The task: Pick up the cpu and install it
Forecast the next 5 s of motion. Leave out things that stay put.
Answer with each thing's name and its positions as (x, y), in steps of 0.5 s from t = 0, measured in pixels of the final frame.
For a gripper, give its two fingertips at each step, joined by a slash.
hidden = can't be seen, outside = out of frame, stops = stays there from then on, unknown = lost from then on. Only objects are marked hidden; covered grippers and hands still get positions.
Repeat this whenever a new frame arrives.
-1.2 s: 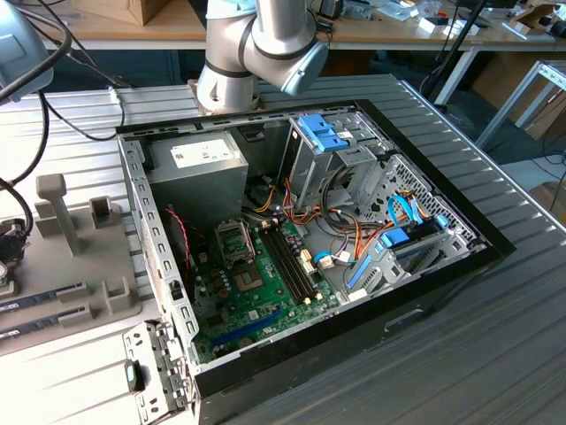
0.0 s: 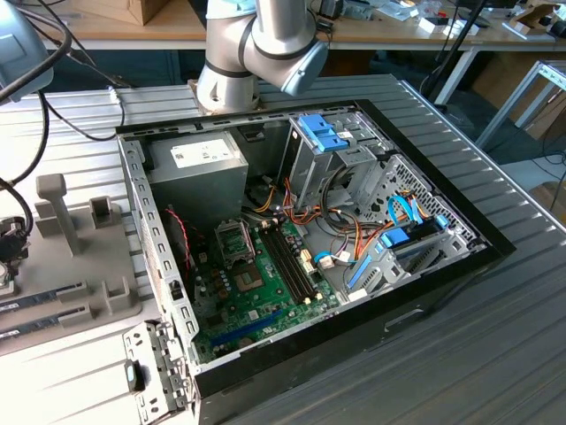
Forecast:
gripper: (13, 269)/outside (19, 278)/outside stops

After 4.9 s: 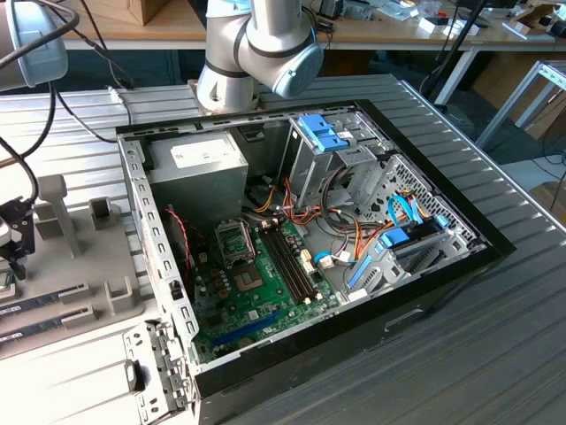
square CPU chip: (3, 280) (3, 280) (4, 280) (4, 280) (4, 280) (4, 280) (4, 279) (3, 276) (2, 274) (2, 271) (2, 265)
gripper: (20, 275)/outside (20, 275)/outside (18, 276)/outside (14, 278)/outside (14, 278)/outside (14, 277)/outside (13, 277)/outside (12, 275)/outside (11, 273)/outside (10, 271)/outside (9, 267)/outside

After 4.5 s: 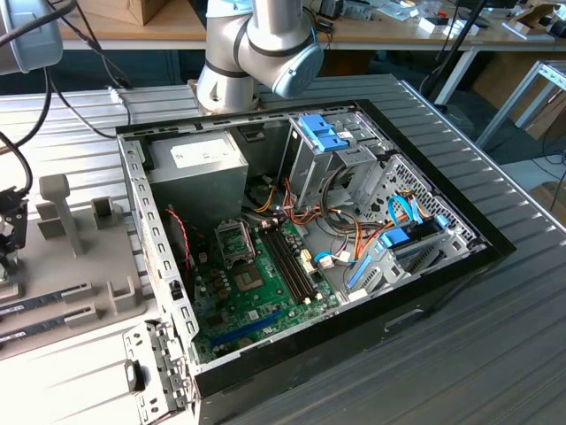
square CPU chip: (2, 271) (2, 265) (2, 259) (2, 256) (1, 254) (1, 252) (1, 250) (1, 250) (0, 249) (0, 248) hidden
gripper: (10, 271)/outside (9, 267)/outside (9, 256)/outside (8, 248)/outside (7, 245)/outside stops

